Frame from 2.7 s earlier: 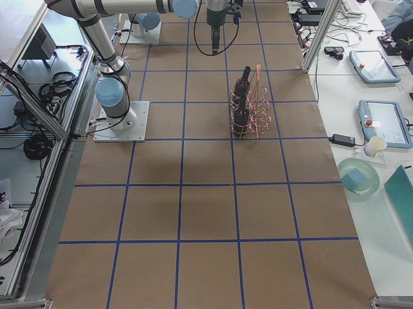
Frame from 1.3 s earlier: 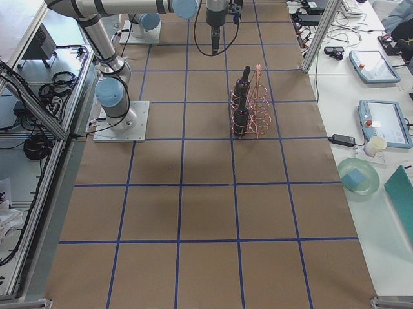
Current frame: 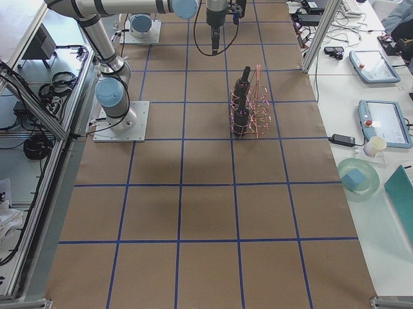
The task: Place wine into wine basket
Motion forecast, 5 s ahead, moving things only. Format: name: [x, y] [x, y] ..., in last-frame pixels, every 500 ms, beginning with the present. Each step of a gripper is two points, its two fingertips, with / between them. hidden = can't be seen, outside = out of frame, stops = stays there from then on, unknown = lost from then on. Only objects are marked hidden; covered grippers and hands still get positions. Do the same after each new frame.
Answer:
dark wine bottle: [241, 4] [231, 14] [222, 23] [212, 29] [208, 32] stops
robot's left gripper: outside outside [224, 9]/[224, 12] [214, 15]/[214, 18] [212, 18]/[212, 21] [212, 19]/[211, 22] [212, 16]/[212, 21] outside outside outside outside
robot's right gripper: [215, 42]/[214, 55] [215, 42]/[214, 55] [215, 42]/[214, 55] [214, 42]/[214, 55] [214, 42]/[214, 56] [214, 42]/[214, 56] [214, 43]/[214, 56] [216, 39]/[216, 53] [220, 40]/[220, 54] [218, 32]/[218, 45] [214, 9]/[211, 20]

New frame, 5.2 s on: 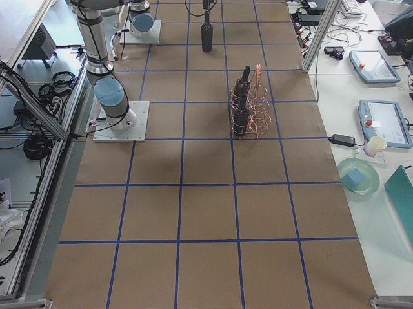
dark wine bottle: [207, 34] [207, 34] [207, 34] [207, 34] [207, 34] [207, 34] [207, 34] [207, 34] [207, 33] [210, 36] [217, 49]
robot's right gripper: [212, 5]/[208, 16] outside/[199, 10] [202, 5]/[197, 14] [202, 10]/[200, 20] [205, 12]/[203, 21] [205, 14]/[205, 23] [207, 16]/[207, 22] [208, 17]/[207, 21] [207, 17]/[207, 21] [209, 15]/[209, 19] [220, 29]/[221, 33]

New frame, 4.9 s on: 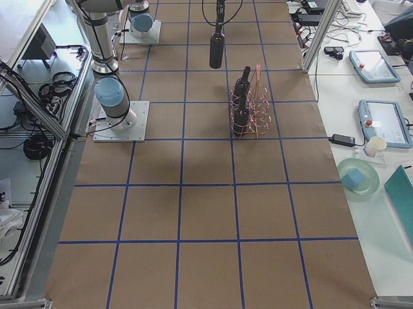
dark wine bottle: [217, 46] [219, 56] [221, 66] [231, 73] [243, 79] [244, 82] [246, 85] [245, 87] [245, 89] [245, 92] [245, 97]
robot's right gripper: [219, 26]/[219, 30] [217, 33]/[219, 37] [221, 43]/[223, 47] [233, 52]/[235, 57] [244, 58]/[246, 63] [247, 62]/[249, 67] [247, 64]/[250, 69] [247, 67]/[250, 72] [247, 69]/[249, 74] [247, 71]/[250, 76] [247, 76]/[249, 81]

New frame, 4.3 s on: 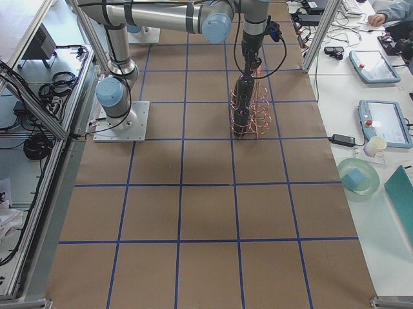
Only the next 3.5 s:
dark wine bottle: [245, 91] [245, 95] [244, 100] [244, 103] stops
robot's right gripper: [247, 70]/[250, 75] [247, 74]/[249, 79] [247, 80]/[250, 86] [245, 84]/[248, 89] [244, 85]/[247, 91] [243, 68]/[251, 82] [224, 35]/[230, 48] [215, 27]/[218, 39]

